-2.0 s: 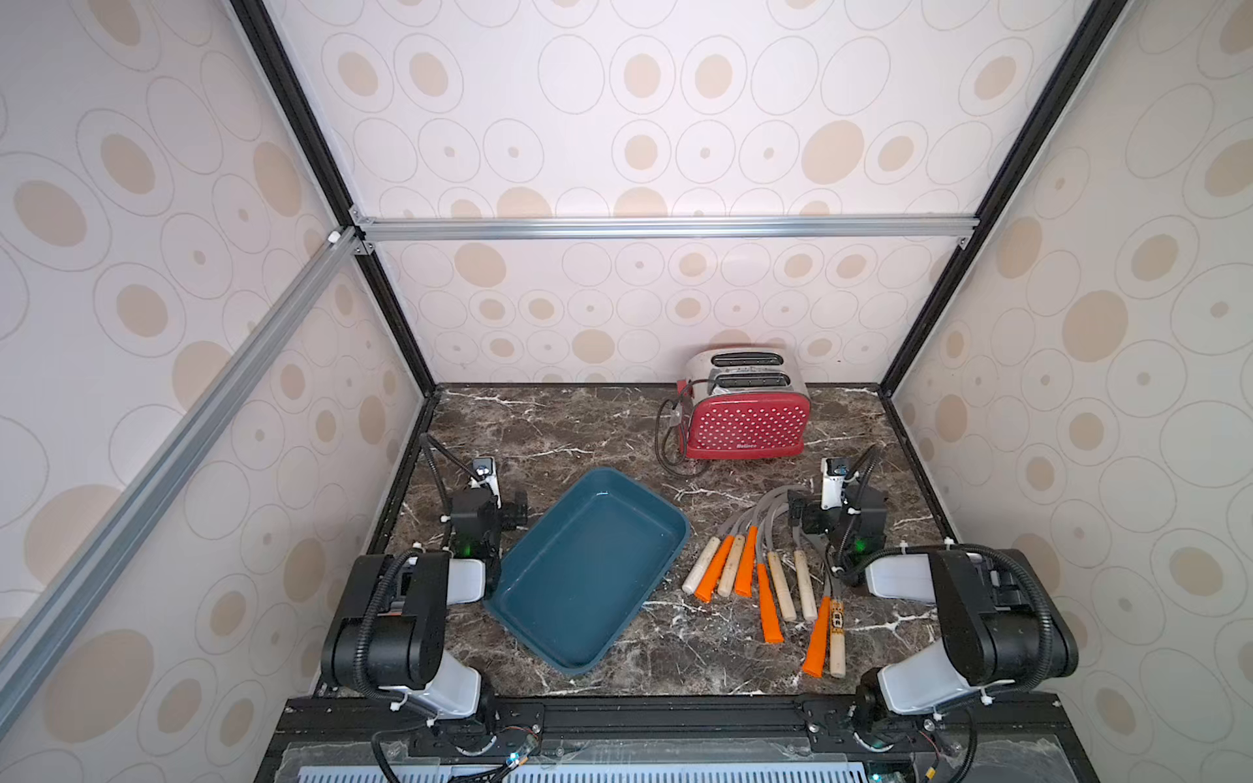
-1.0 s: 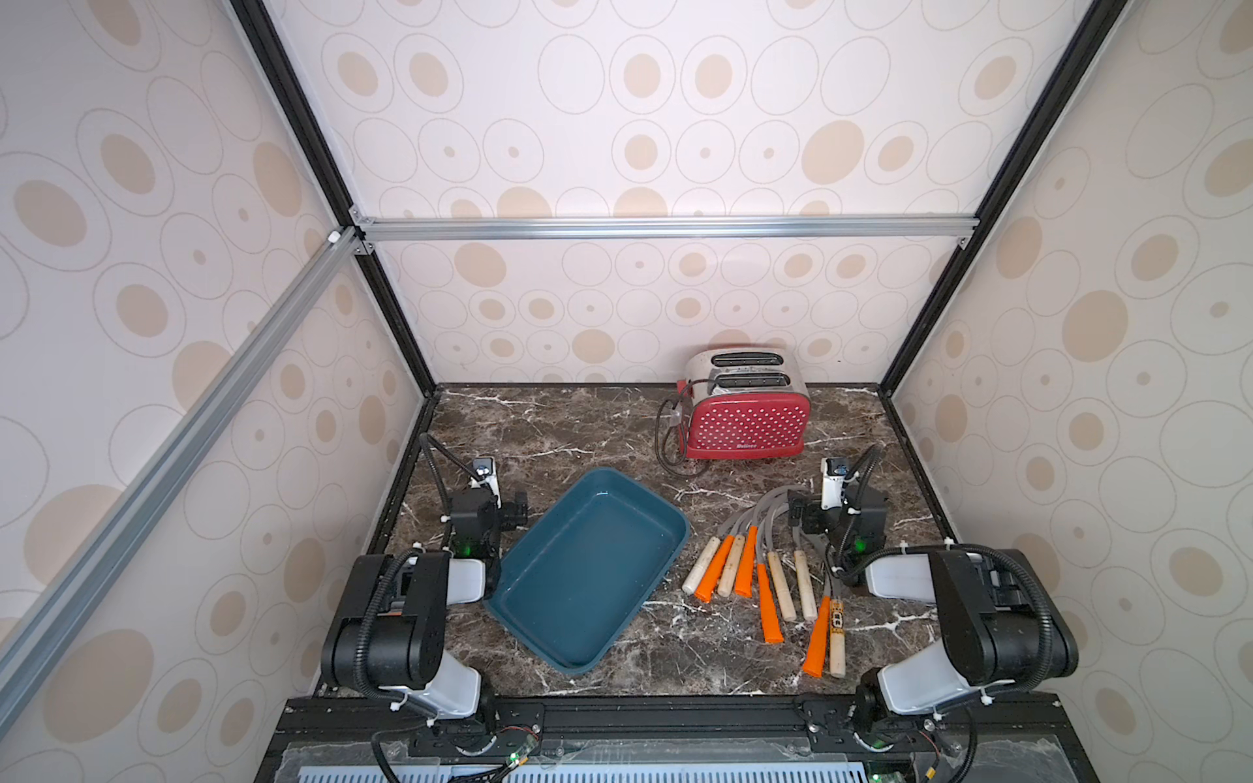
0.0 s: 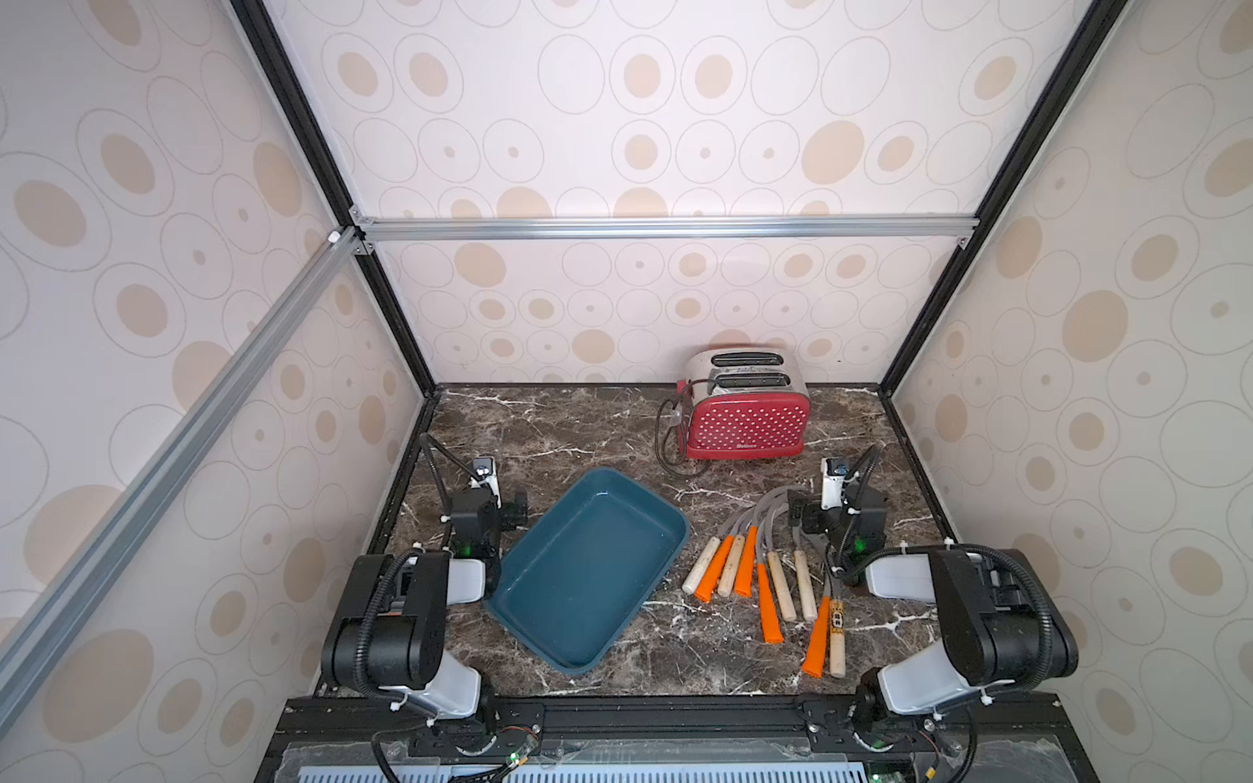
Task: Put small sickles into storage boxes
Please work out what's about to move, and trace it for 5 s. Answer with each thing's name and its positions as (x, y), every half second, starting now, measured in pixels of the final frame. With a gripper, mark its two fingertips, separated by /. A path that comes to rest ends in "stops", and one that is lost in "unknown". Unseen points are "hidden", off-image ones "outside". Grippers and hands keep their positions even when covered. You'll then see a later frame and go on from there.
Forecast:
robot's left gripper: (470, 489)/(517, 486) (470, 489)/(517, 486) (473, 461)/(521, 461) (477, 407)/(528, 416) (486, 429)/(535, 439) (491, 435)/(540, 444) (496, 437)/(544, 446) (493, 444)/(541, 456) (499, 450)/(546, 461) (505, 451)/(552, 461) (511, 455)/(557, 465)
robot's right gripper: (791, 491)/(835, 488) (791, 491)/(835, 488) (791, 491)/(835, 488) (799, 430)/(845, 436) (786, 445)/(826, 459) (742, 497)/(774, 502) (744, 528)/(779, 532) (758, 551)/(792, 556) (775, 565)/(799, 569) (775, 571)/(802, 575) (774, 578)/(797, 581)

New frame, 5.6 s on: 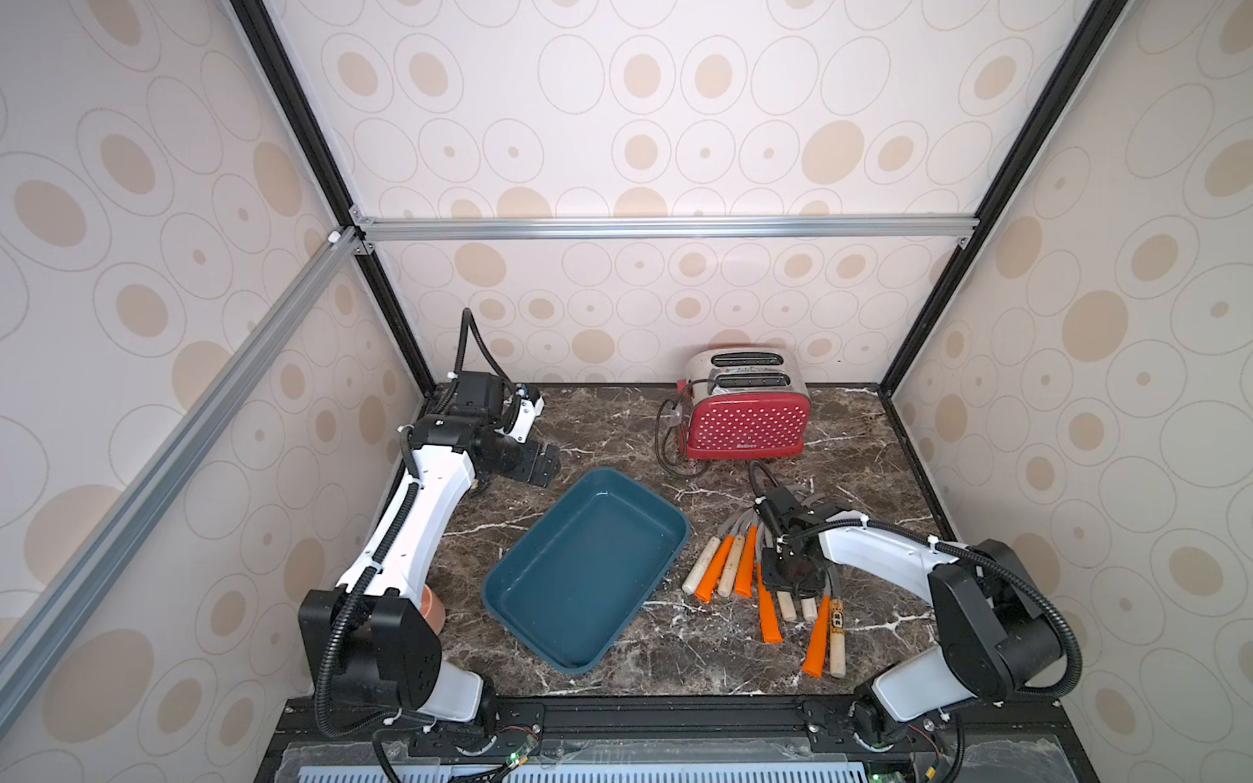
wooden-handled sickle: (779, 566) (779, 562) (781, 560) (783, 546) (782, 547) (770, 544) (728, 538) (662, 543) (614, 551) (589, 558) (583, 565)
robot's left gripper: (514, 456)/(560, 467) (519, 457)/(564, 468) (521, 458)/(565, 469) (521, 460)/(566, 471) (520, 456)/(565, 468) (517, 450)/(562, 462) (491, 424)/(542, 436) (466, 405)/(522, 411) (447, 397)/(507, 400) (455, 403)/(513, 406) (468, 410)/(524, 416)
robot's right gripper: (773, 584)/(793, 586) (775, 584)/(787, 585) (776, 580)/(787, 581) (778, 569)/(789, 570) (775, 566)/(786, 567) (765, 569)/(776, 569) (728, 557)/(739, 556) (655, 571)/(666, 568) (611, 583)/(622, 581) (582, 586)/(593, 585) (579, 593)/(590, 592)

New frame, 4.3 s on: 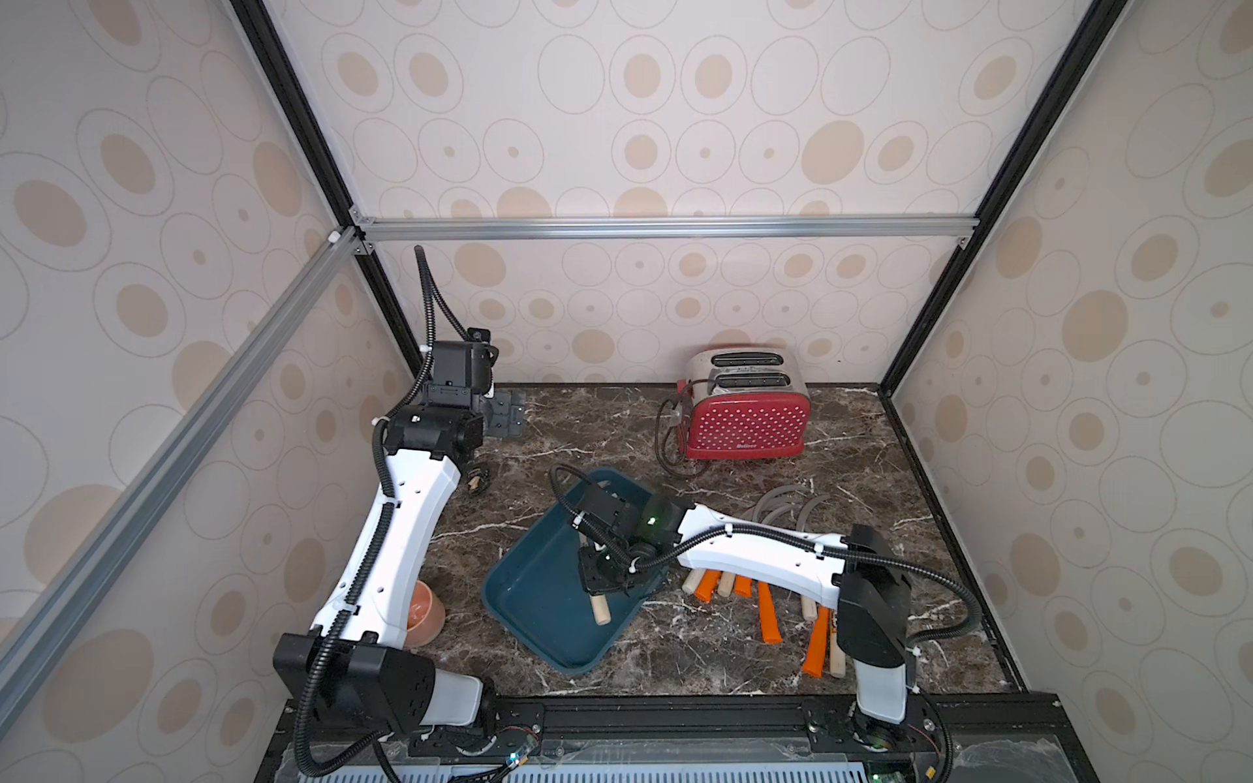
robot's left gripper: (453, 401)/(511, 404) (463, 406)/(520, 412) (476, 413)/(531, 421) (478, 413)/(533, 424) (488, 406)/(540, 424) (506, 428)/(553, 447) (519, 433)/(564, 449) stops
robot's right gripper: (590, 584)/(601, 583) (579, 591)/(589, 589) (579, 598)/(591, 597) (579, 591)/(600, 586) (653, 515)/(678, 511) (781, 550)/(805, 555) (799, 567)/(823, 575) (795, 569)/(819, 576) (791, 571)/(813, 578) (790, 571)/(807, 576) (792, 570)/(802, 573)

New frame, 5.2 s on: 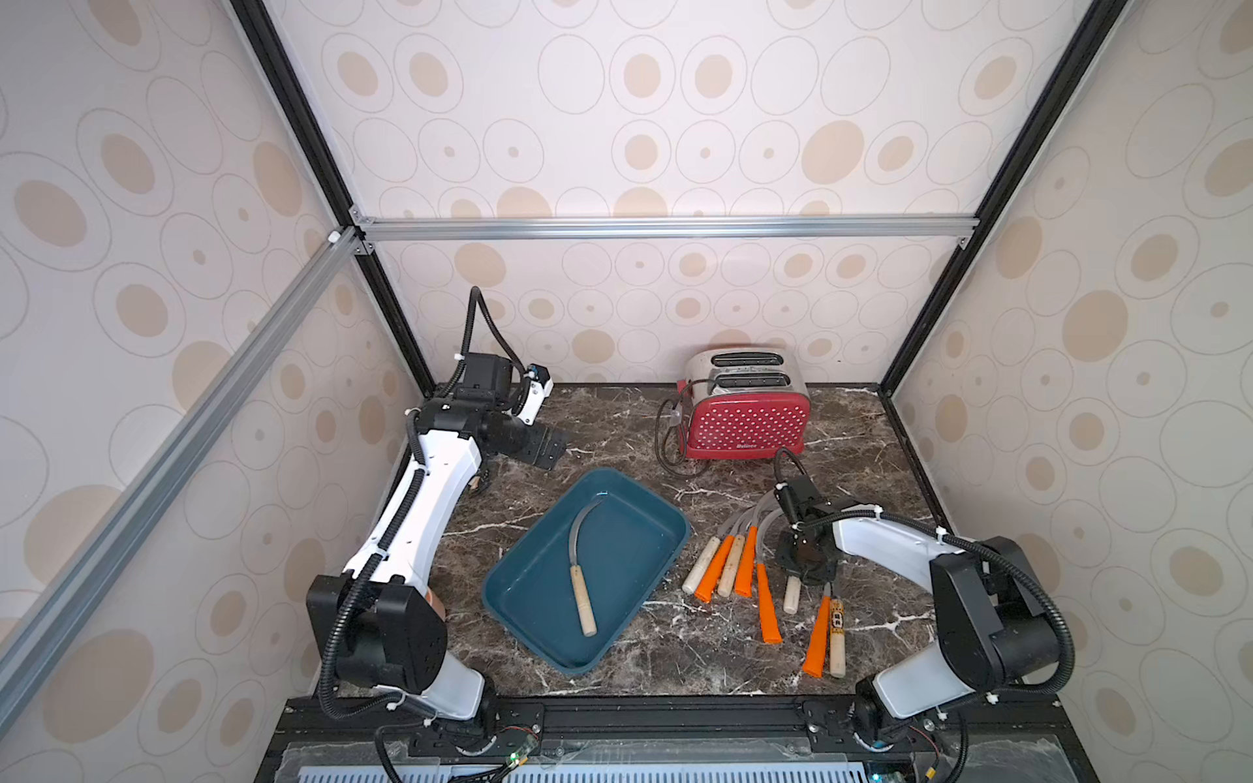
wooden-handled sickle: (801, 556) (807, 550) (809, 544) (775, 525) (696, 511) (620, 524) (592, 544) (584, 555) (594, 567) stops
robot's left gripper: (520, 434)/(565, 448) (520, 434)/(565, 448) (518, 434)/(564, 448) (505, 422)/(554, 434) (474, 410)/(527, 416) (452, 410)/(508, 414) (449, 414)/(505, 417) (450, 417)/(506, 421) (451, 417)/(507, 421) (461, 415)/(515, 422) (469, 416)/(522, 423)
robot's right gripper: (792, 569)/(802, 572) (797, 563)/(807, 567) (800, 558)/(810, 561) (771, 534)/(782, 537) (689, 519)/(700, 518) (609, 540)/(619, 538) (584, 565)/(594, 563) (572, 574)/(582, 571) (589, 582)/(599, 580) (594, 591)/(604, 588) (591, 592)/(605, 588)

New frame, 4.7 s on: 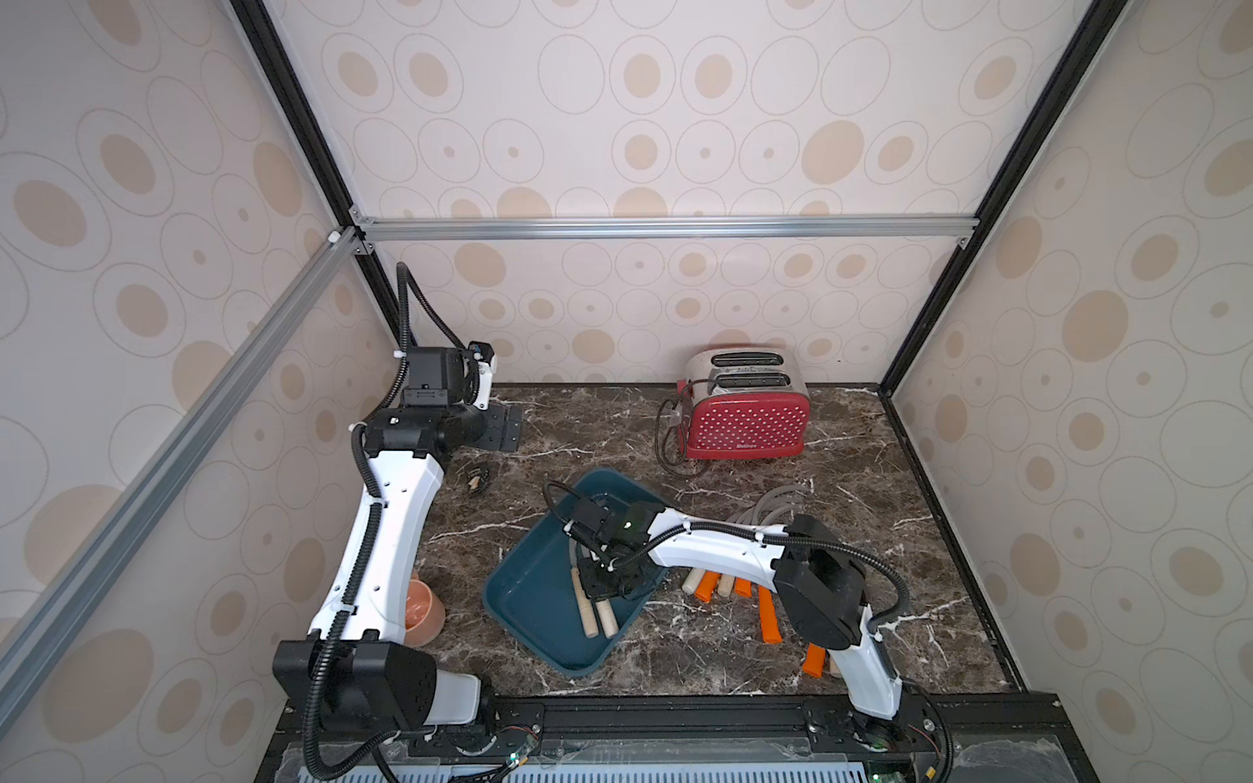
robot's left gripper: (465, 415)/(519, 422) (475, 417)/(526, 424) (481, 410)/(532, 419) (487, 412)/(537, 420) (516, 427)/(561, 445) (520, 431)/(564, 448) stops
robot's right gripper: (595, 594)/(605, 591) (593, 591)/(608, 587) (623, 532)/(642, 526) (713, 513)/(735, 512) (751, 529)/(774, 533) (767, 548)/(785, 553) (741, 540)/(756, 545) (730, 536)/(744, 540) (711, 540)/(726, 543) (725, 541)/(739, 543) (750, 550)/(765, 554)

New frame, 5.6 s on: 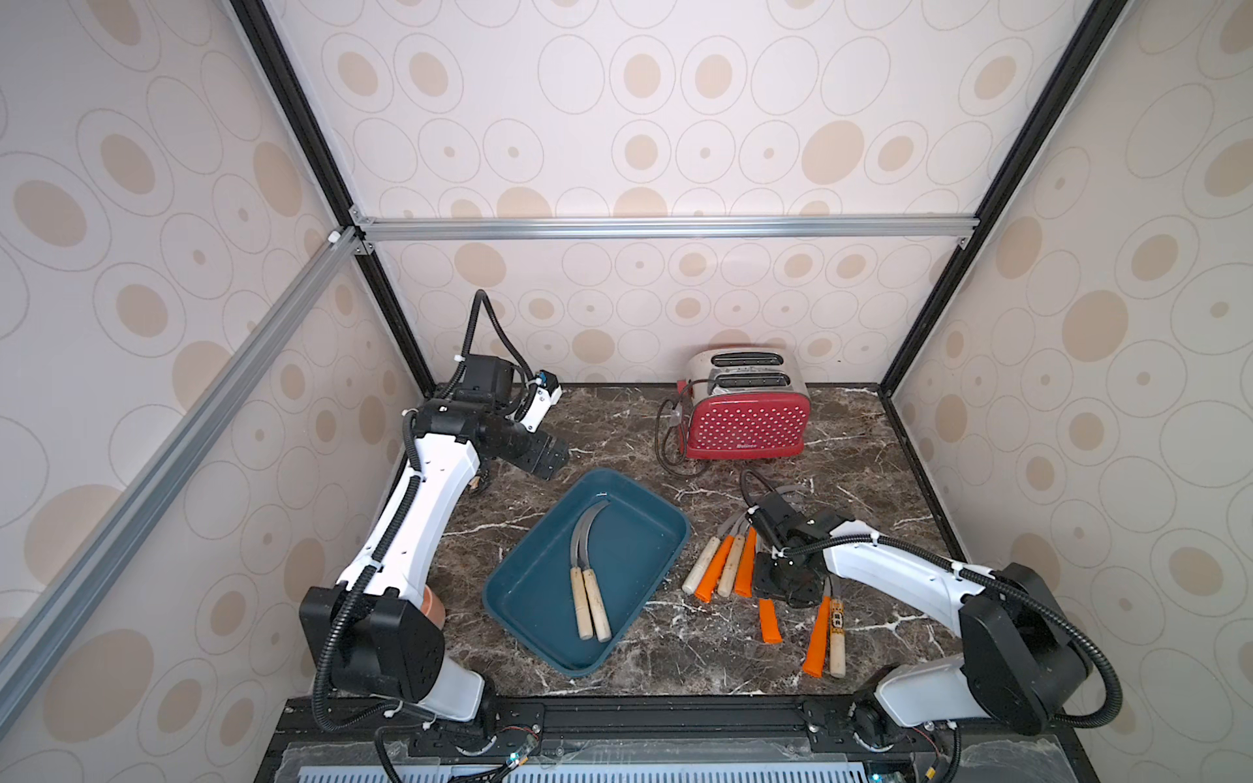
orange-handled sickle: (767, 577) (767, 577) (767, 577) (767, 577) (767, 577) (770, 576) (783, 572) (781, 562) (767, 544) (708, 542) (648, 539)
robot's left gripper: (525, 438)/(568, 458) (526, 438)/(568, 458) (526, 438)/(568, 459) (526, 440)/(568, 461) (528, 441)/(570, 462) (528, 441)/(570, 462) (529, 441)/(571, 462) (530, 441)/(571, 462) (525, 440)/(568, 460) (518, 417)/(564, 433) (506, 378)/(556, 390)
robot's right gripper: (764, 591)/(783, 595) (758, 605)/(780, 609) (759, 617)/(780, 621) (760, 619)/(777, 622) (760, 620)/(775, 622) (762, 617)/(777, 620) (774, 608)/(788, 610) (770, 599)/(784, 601) (757, 583)/(772, 584) (711, 566)/(726, 566) (643, 576)/(657, 574)

